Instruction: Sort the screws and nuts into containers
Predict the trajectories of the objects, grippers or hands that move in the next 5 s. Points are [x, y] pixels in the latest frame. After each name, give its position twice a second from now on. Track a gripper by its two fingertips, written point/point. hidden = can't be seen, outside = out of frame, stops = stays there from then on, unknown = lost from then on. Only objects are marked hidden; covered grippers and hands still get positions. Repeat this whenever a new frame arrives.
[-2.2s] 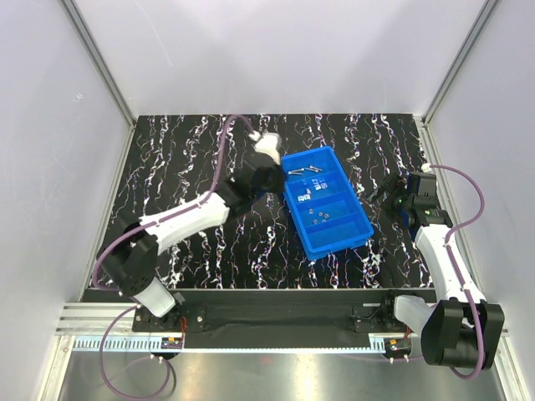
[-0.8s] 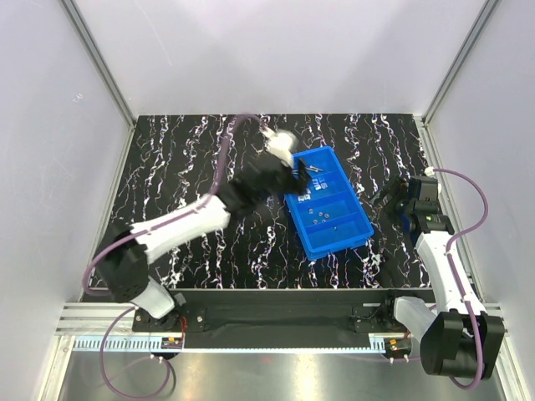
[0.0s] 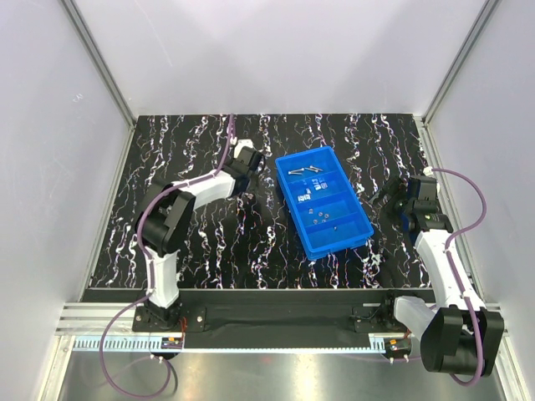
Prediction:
small metal nut: [249, 195] [249, 195] [249, 195] hidden hidden hidden hidden [337, 233] stops
left gripper: [247, 193]/[255, 193] [247, 194]/[252, 194] [247, 190]/[251, 190] [268, 191]/[271, 190] [320, 216]/[325, 211] [328, 234]/[339, 222] [298, 221]/[307, 210] [264, 207]/[273, 200] [250, 201]/[257, 197] [250, 199]/[253, 198] [276, 209]/[279, 207]

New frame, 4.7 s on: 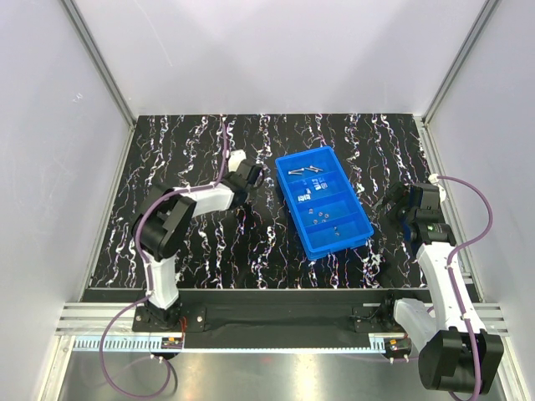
left gripper: [250, 199]/[253, 197] [293, 216]/[296, 214] [324, 227]/[329, 222] [305, 216]/[315, 203] [254, 199]/[265, 195] [253, 202]/[262, 202] [253, 203]/[258, 203] [263, 197]/[266, 196] [302, 212]/[305, 210] [326, 226]/[334, 217] [284, 207]/[295, 196]

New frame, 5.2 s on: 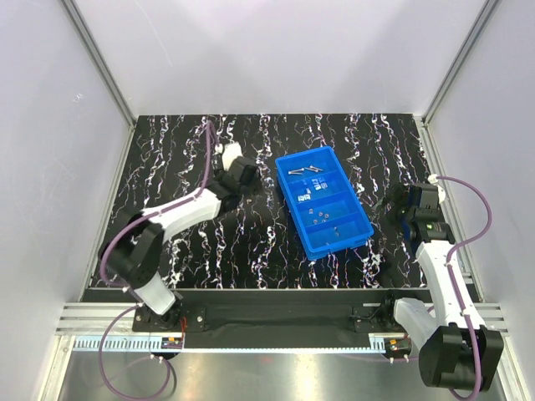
small metal nut: [250, 203] hidden hidden hidden hidden hidden hidden hidden hidden [329, 241] [329, 241]
left gripper: [250, 193]/[260, 185] [251, 204]/[260, 197] [250, 208]/[260, 203] [251, 209]/[260, 203] [252, 209]/[260, 205] [253, 211]/[258, 209] [254, 211]/[258, 209] [269, 203]/[272, 202] [325, 221]/[329, 216] [326, 234]/[338, 220] [221, 193]/[224, 173]
right gripper: [374, 206]/[385, 195] [374, 206]/[385, 195] [374, 206]/[384, 195] [374, 206]/[384, 195] [374, 206]/[384, 195] [374, 206]/[384, 195] [374, 207]/[385, 196] [374, 207]/[385, 196] [376, 209]/[386, 198] [378, 210]/[388, 198] [382, 199]/[391, 185]

